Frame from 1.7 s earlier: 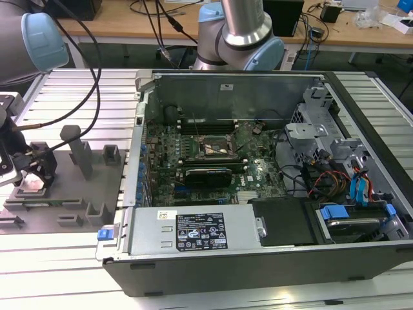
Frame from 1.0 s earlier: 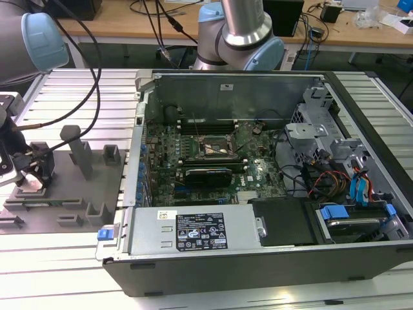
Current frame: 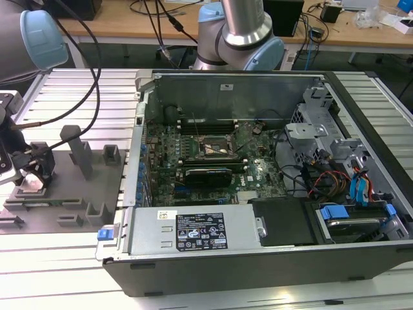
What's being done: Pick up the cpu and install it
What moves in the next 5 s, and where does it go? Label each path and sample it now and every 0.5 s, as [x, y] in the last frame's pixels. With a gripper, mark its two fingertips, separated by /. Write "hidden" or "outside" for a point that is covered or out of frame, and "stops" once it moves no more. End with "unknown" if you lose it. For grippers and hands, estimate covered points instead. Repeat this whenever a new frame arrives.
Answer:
silver square cpu: [32, 183] [32, 183] [31, 182] [29, 180] [27, 177] [25, 175] [22, 171] [17, 165] [14, 159] [11, 153] [8, 146]
gripper: [50, 184]/[28, 184] [51, 183]/[26, 184] [51, 184]/[26, 184] [51, 184]/[27, 184] [51, 184]/[27, 184] [45, 177]/[23, 177] [42, 173]/[20, 174] [39, 167]/[15, 168] [36, 163]/[12, 163] [32, 157]/[8, 157] [29, 151]/[4, 151]

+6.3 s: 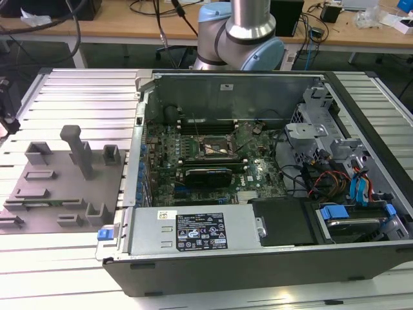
gripper: [19, 135]/outside [15, 129]/outside [12, 122]/outside [7, 114]/outside [3, 107]/outside outside outside outside outside outside outside

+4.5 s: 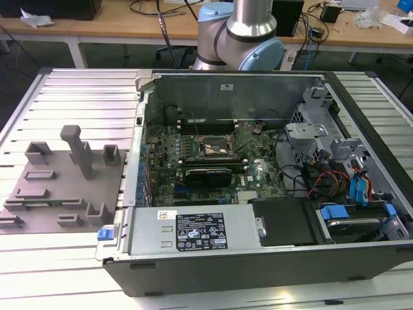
silver square cpu: hidden hidden hidden hidden hidden [0, 54] [2, 54] [4, 54] [6, 54] [14, 54] [25, 54]
gripper: outside outside outside [9, 61]/outside [16, 61]/outside [22, 61]/outside [27, 61]/outside [30, 61]/outside [33, 61]/[1, 61] [40, 61]/[7, 61] [51, 61]/[18, 61]

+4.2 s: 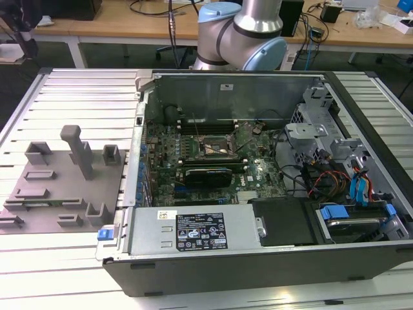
silver square cpu: [7, 54] [18, 54] [31, 54] [47, 55] [69, 55] [89, 57] [105, 58] [134, 63] [152, 66] [162, 68] [173, 73]
gripper: [34, 61]/[2, 61] [43, 61]/[11, 61] [56, 61]/[24, 61] [71, 62]/[39, 61] [91, 62]/[60, 61] [109, 63]/[78, 62] [125, 65]/[94, 64] [147, 68]/[117, 67] [170, 73]/[141, 72] [176, 74]/[147, 72] [179, 76]/[151, 75]

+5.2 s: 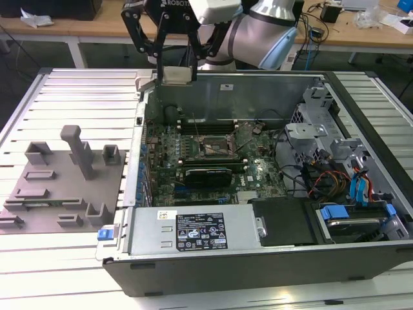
silver square cpu: [177, 76] [185, 81] [193, 86] [202, 91] [214, 97] [221, 101] [225, 105] [226, 106] [226, 108] [225, 110] [224, 113]
gripper: [186, 79]/[158, 78] [197, 84]/[169, 83] [200, 87]/[173, 86] [210, 93]/[184, 92] [223, 99]/[197, 98] [231, 104]/[206, 103] [237, 108]/[213, 107] [238, 109]/[215, 108] [237, 110]/[214, 109] [236, 112]/[214, 112] [234, 114]/[213, 114]

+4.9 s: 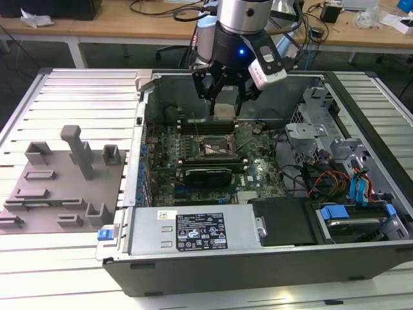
silver square cpu: [225, 112] [224, 114] [223, 118] [222, 119] [222, 119] [222, 120] [222, 121] [221, 123] [221, 124] stops
gripper: [235, 114]/[213, 114] [233, 116]/[212, 116] [232, 119]/[212, 119] [232, 121]/[211, 121] [232, 121]/[211, 121] [232, 121]/[211, 121] [232, 121]/[211, 121] [232, 121]/[211, 121] [231, 125]/[211, 125] [231, 128]/[211, 126] [231, 131]/[212, 127]

